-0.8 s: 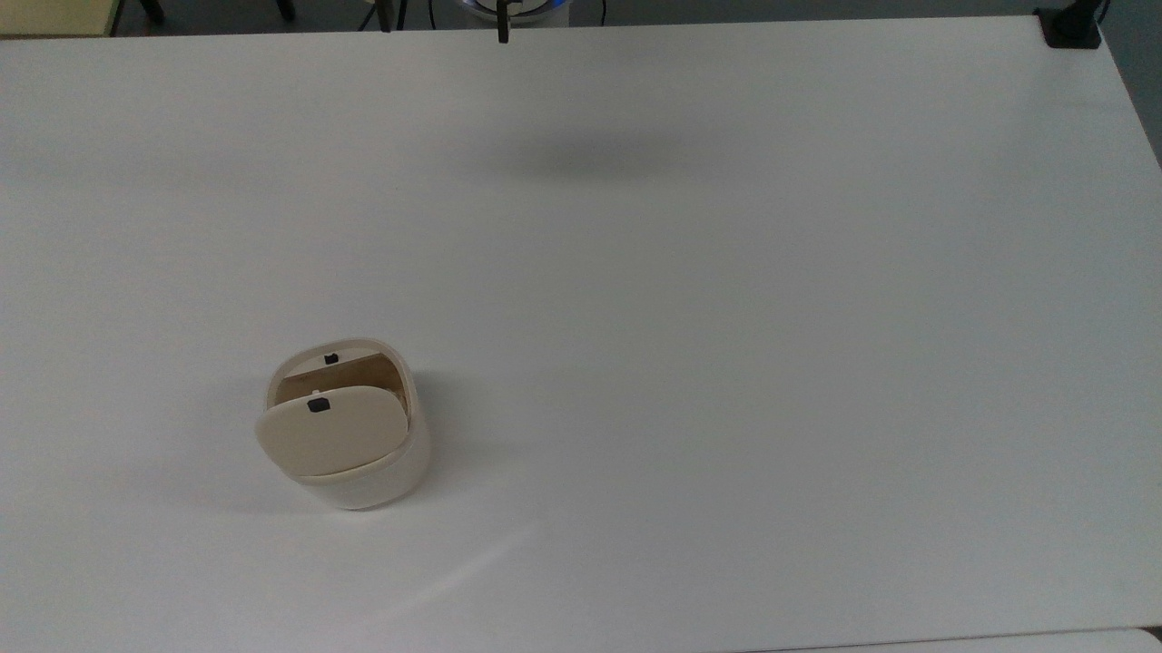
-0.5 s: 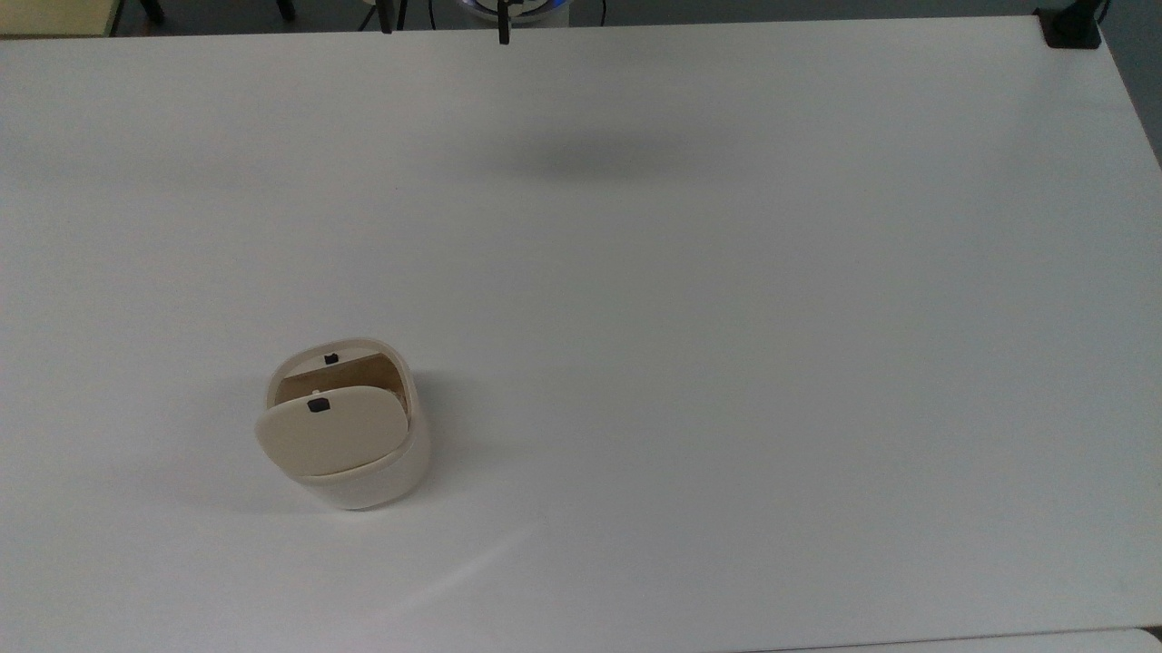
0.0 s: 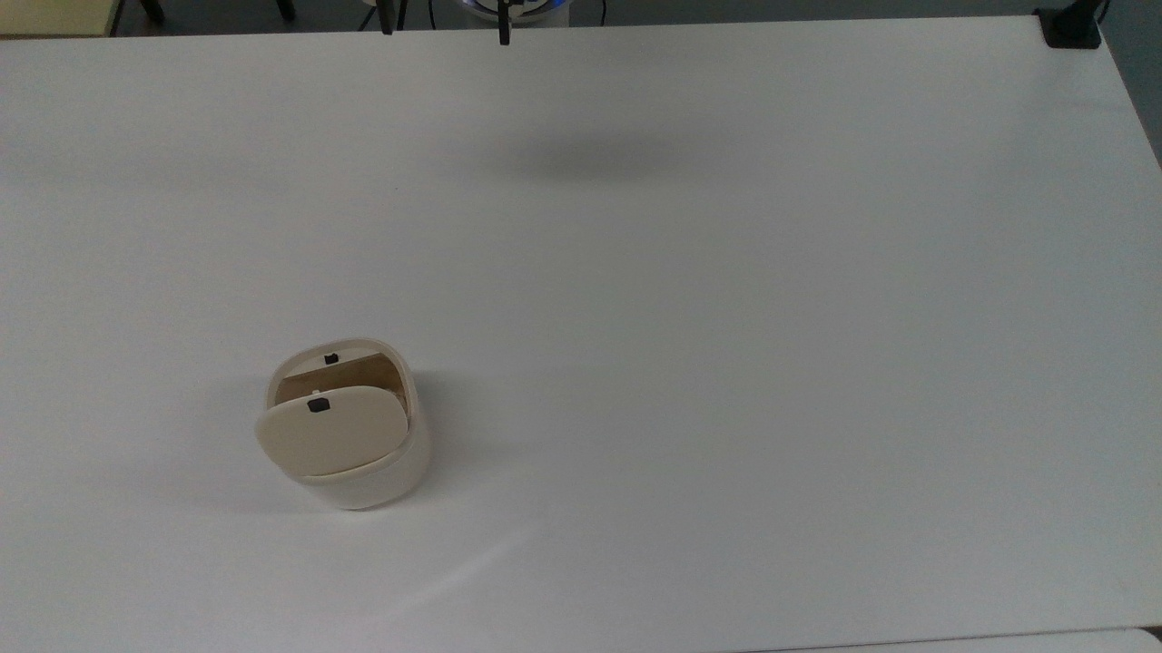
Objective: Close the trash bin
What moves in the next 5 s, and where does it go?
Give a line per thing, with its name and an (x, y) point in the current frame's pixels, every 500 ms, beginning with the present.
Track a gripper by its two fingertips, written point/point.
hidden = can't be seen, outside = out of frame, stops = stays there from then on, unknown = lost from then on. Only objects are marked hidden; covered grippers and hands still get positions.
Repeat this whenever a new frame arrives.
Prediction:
gripper: (394, 33)/(499, 41) (394, 33)/(499, 41) (401, 39)/(506, 45) (409, 44)/(512, 49) (434, 137)/(475, 141) (383, 270)/(388, 272) (337, 370)/(338, 370) (345, 408)/(346, 409) (330, 429)/(330, 430) (300, 429)/(301, 429) (308, 431)/(308, 431)

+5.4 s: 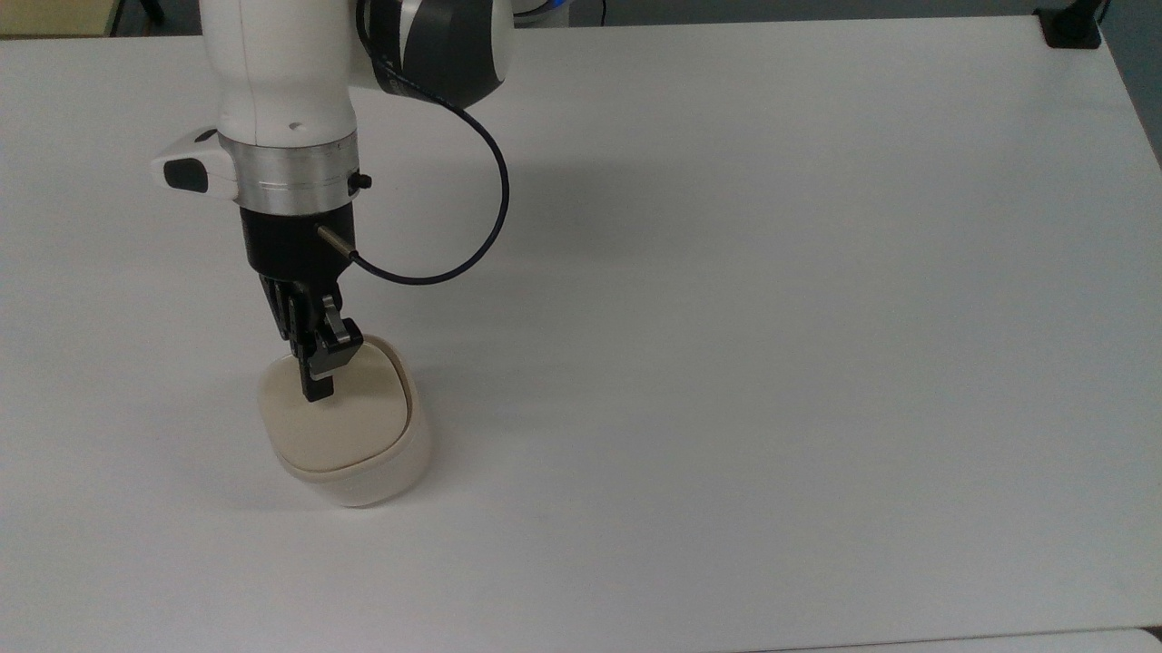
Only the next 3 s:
gripper: (319, 396)/(320, 397) (338, 388)/(338, 388) (338, 387)/(339, 388) (320, 312)/(345, 337) (329, 83)/(406, 119) (395, 22)/(495, 35) (386, 41)/(490, 48)

